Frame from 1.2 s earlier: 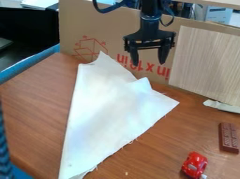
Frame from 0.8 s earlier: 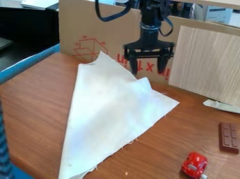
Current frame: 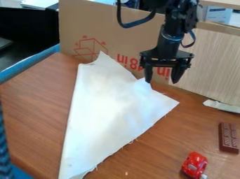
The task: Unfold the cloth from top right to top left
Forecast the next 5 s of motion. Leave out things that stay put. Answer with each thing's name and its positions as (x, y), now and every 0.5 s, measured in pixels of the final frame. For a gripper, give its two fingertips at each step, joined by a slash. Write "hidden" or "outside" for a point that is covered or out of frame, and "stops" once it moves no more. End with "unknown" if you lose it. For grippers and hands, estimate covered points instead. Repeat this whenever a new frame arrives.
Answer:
white cloth: (106, 111) (106, 111) (106, 111) (106, 111) (106, 111) (106, 111) (106, 111) (106, 111) (106, 110) (105, 109) (101, 112)
black robot gripper: (148, 83)/(174, 83) (154, 93)/(179, 92) (157, 96)/(180, 93) (157, 100)/(180, 97) (155, 104)/(178, 100) (153, 106)/(175, 102) (150, 109)/(172, 105) (149, 103)/(165, 100) (148, 97)/(158, 95) (143, 92)/(148, 90) (107, 81)/(113, 79)

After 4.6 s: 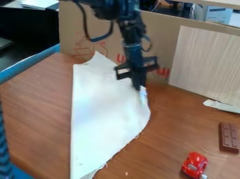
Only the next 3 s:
white cloth: (105, 109) (100, 113) (97, 110) (84, 111) (72, 111) (63, 109) (55, 107)
green toy cucumber: hidden (118, 87) (118, 87) (117, 87) (116, 87) (113, 86) (110, 86)
black robot gripper: (138, 90)/(143, 89) (99, 79)/(105, 77) (60, 77)/(65, 75) (36, 82)/(42, 79) (22, 84)/(28, 82) outside outside

